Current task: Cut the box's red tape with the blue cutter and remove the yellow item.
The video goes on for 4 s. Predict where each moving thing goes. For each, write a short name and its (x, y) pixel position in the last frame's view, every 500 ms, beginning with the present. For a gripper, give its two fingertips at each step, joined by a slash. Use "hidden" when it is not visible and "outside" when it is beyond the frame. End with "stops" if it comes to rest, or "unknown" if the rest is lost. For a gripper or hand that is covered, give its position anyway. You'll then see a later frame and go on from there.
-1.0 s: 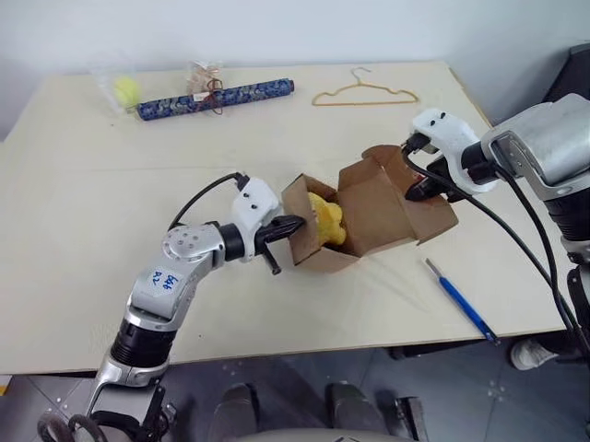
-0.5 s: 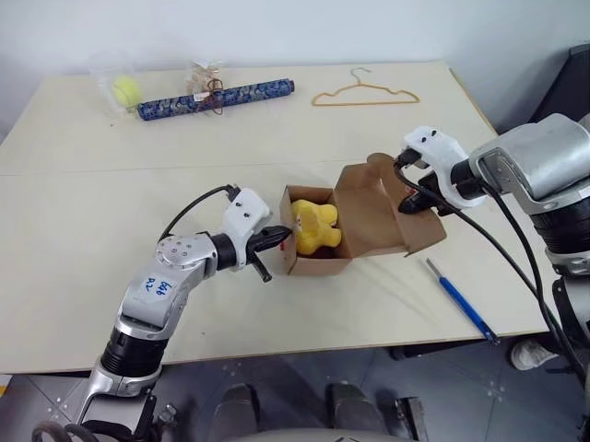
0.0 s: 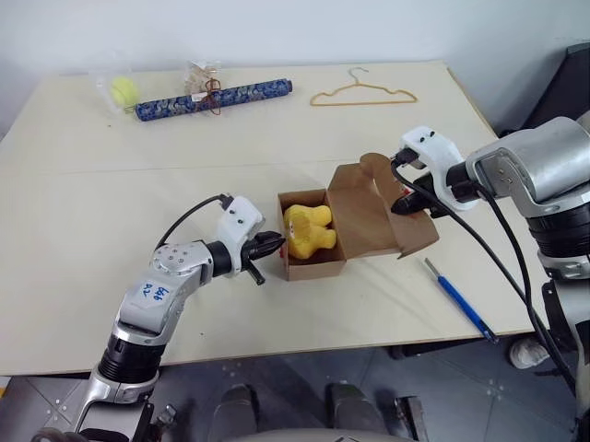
cardboard box with red tape: (354, 221) (354, 221) (354, 221) (354, 221) (358, 220) (368, 219) (382, 225) stops
yellow plush toy: (308, 230) (308, 235) (308, 235) (308, 235) (312, 233) (322, 229) (307, 128) (150, 258) (164, 257)
left gripper: (281, 236)/(286, 239) (241, 239)/(265, 270) (150, 249)/(175, 281) (258, 213)/(271, 253) (319, 209)/(329, 242) (329, 217)/(334, 231) (306, 109)/(314, 114) (153, 241)/(164, 251) (123, 217)/(154, 241)
right gripper: (394, 205)/(391, 211) (439, 159)/(413, 175) (402, 178)/(405, 219) (428, 183)/(425, 232) (444, 186)/(437, 238) (444, 198)/(435, 250) (419, 191)/(409, 243) (348, 222)/(351, 283) (367, 203)/(361, 259)

